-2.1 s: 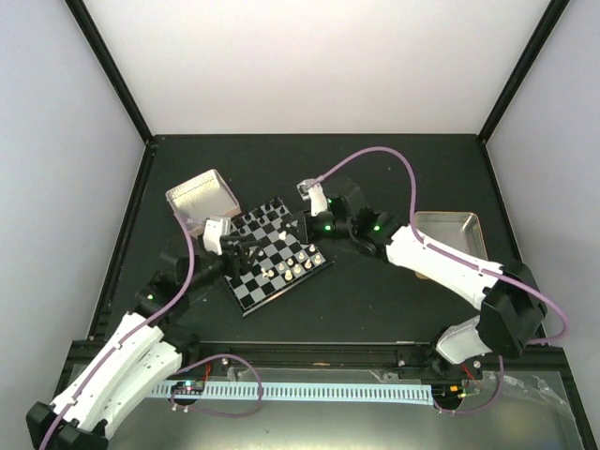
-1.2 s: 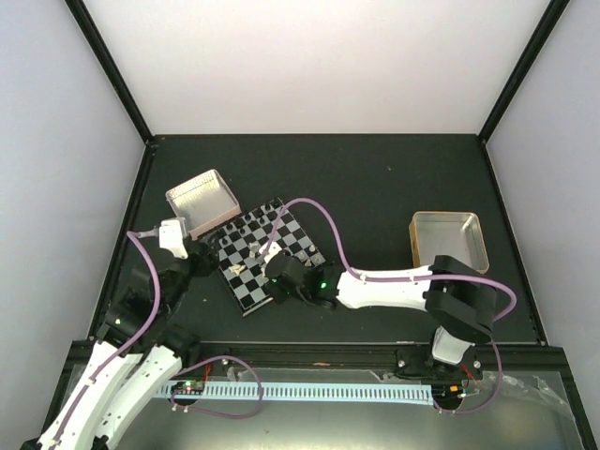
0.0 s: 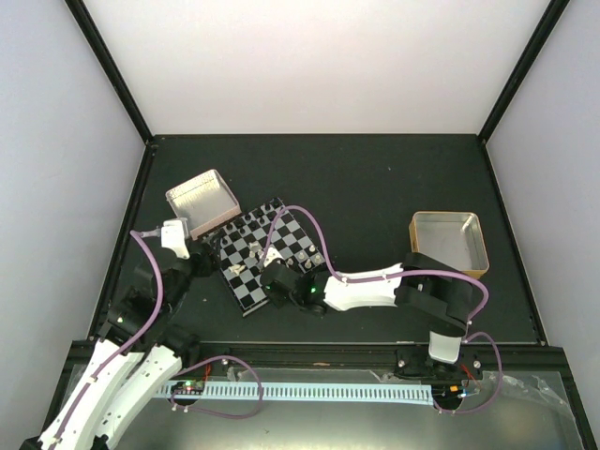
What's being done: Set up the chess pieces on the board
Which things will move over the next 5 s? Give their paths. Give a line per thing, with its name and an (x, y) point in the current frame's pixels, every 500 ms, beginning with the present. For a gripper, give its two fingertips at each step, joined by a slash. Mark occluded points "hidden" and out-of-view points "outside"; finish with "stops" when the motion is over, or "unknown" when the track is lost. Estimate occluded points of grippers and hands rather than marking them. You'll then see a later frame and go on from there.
right gripper: (269, 282)/(274, 288) (268, 281)/(276, 290) (257, 274)/(266, 281) (251, 276)/(259, 284) (247, 276)/(255, 283) (244, 274)/(252, 282) (244, 266)/(252, 274) (247, 254)/(255, 261) (245, 254)/(252, 261) (248, 254)/(253, 260) (253, 259)/(259, 264)

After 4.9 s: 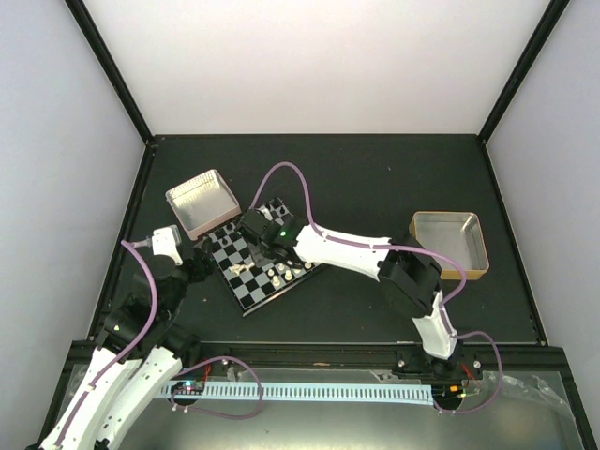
left gripper: (206, 238)/(211, 248) (206, 238)/(211, 248) (206, 238)/(211, 248) (226, 243)/(228, 255) (251, 250)/(249, 263) (254, 248)/(251, 259) (256, 245)/(253, 254) (257, 251)/(254, 259) (256, 265)/(253, 271) (255, 280)/(251, 287) (255, 280)/(251, 287)
right gripper: (254, 255)/(260, 260) (252, 278)/(257, 282) (252, 284)/(258, 289) (266, 271)/(273, 279) (285, 256)/(290, 267) (292, 256)/(297, 266) (299, 255)/(304, 266) stops

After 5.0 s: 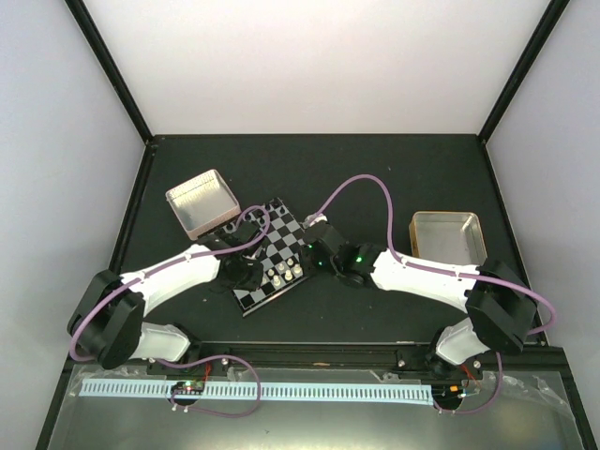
left gripper: (255, 280)/(251, 287) (259, 253)/(255, 264) (257, 244)/(251, 252) (257, 239)/(249, 246) (257, 241)/(249, 248) (256, 243)/(249, 250) (257, 246)/(251, 253) (259, 249)/(253, 257) (263, 254)/(258, 261) stops

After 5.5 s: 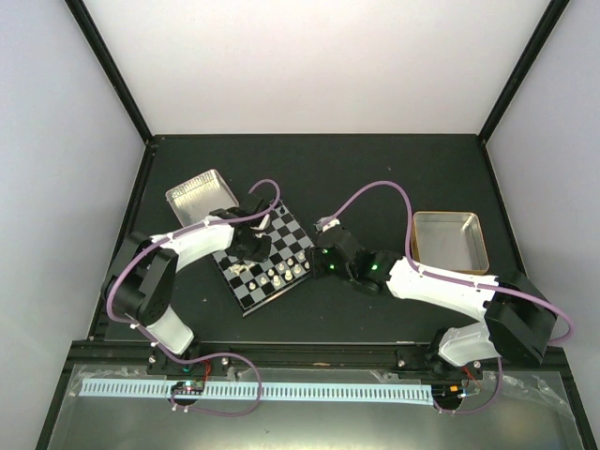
left gripper: (265, 253)/(261, 260) (266, 252)/(262, 259) (266, 254)/(262, 259) (273, 243)/(271, 248) (284, 230)/(283, 235) (286, 229)/(285, 234) (276, 228)/(277, 235) (242, 231)/(244, 240) (205, 235)/(209, 247) (187, 236)/(191, 248) (188, 236)/(191, 248)
right gripper: (307, 255)/(310, 267) (307, 255)/(310, 267) (308, 254)/(311, 267) (299, 242)/(301, 253) (286, 228)/(288, 237) (284, 224)/(285, 233) (284, 224)/(285, 231) (268, 249)/(270, 255) (248, 279)/(253, 284) (238, 294)/(243, 299) (236, 296)/(242, 301)

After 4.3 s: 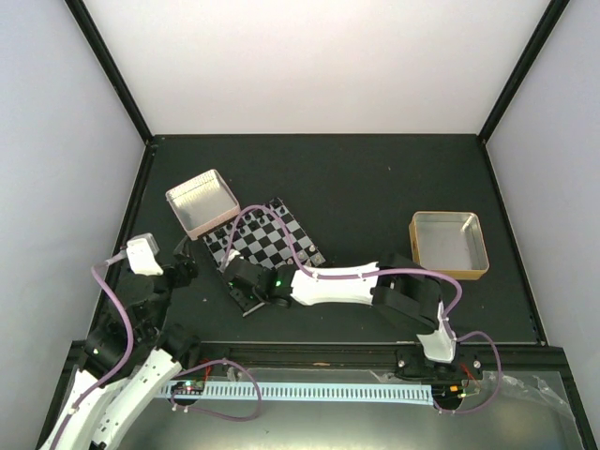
left gripper: (187, 236)/(191, 248) (187, 236)/(191, 248) (188, 236)/(192, 248) (191, 236)/(194, 248) (230, 245)/(229, 258) (252, 252)/(247, 265) (253, 256)/(247, 267) (254, 260)/(247, 268) (256, 263)/(248, 270) (255, 265)/(250, 271) (265, 251)/(262, 257)
right gripper: (238, 293)/(244, 298) (237, 296)/(242, 300) (237, 297)/(243, 302) (236, 295)/(244, 302) (268, 264)/(274, 274) (289, 248)/(293, 260) (295, 251)/(299, 263) (301, 255)/(305, 266) (304, 256)/(307, 267) (305, 256)/(309, 267) (308, 244)/(310, 257)

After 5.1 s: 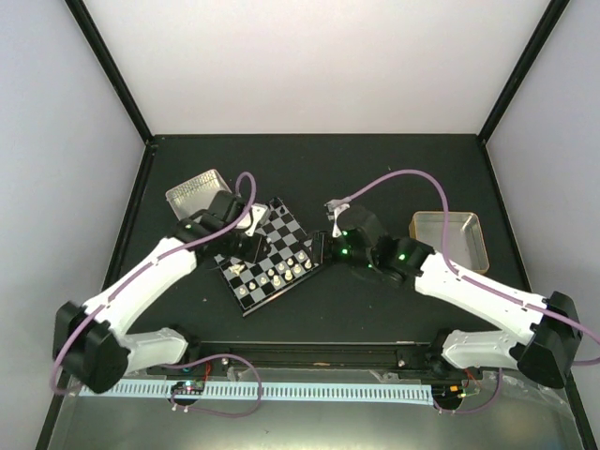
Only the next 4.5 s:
white chess rook: hidden hidden (283, 250) (284, 249) hidden hidden hidden hidden hidden (246, 300)
left gripper: (269, 246)/(266, 252) (278, 248)/(276, 254) (272, 247)/(272, 255) (243, 243)/(245, 255) (212, 241)/(216, 250) (206, 240)/(210, 250) (207, 240)/(211, 250) (213, 241)/(216, 251) (230, 253)/(230, 263) (249, 267)/(244, 278)
right gripper: (309, 240)/(310, 253) (291, 241)/(293, 253) (281, 243)/(284, 252) (282, 248)/(284, 254) (255, 296)/(260, 301) (243, 308)/(248, 313) (242, 309)/(247, 315) (241, 305)/(249, 313) (264, 294)/(271, 303) (290, 282)/(296, 292)

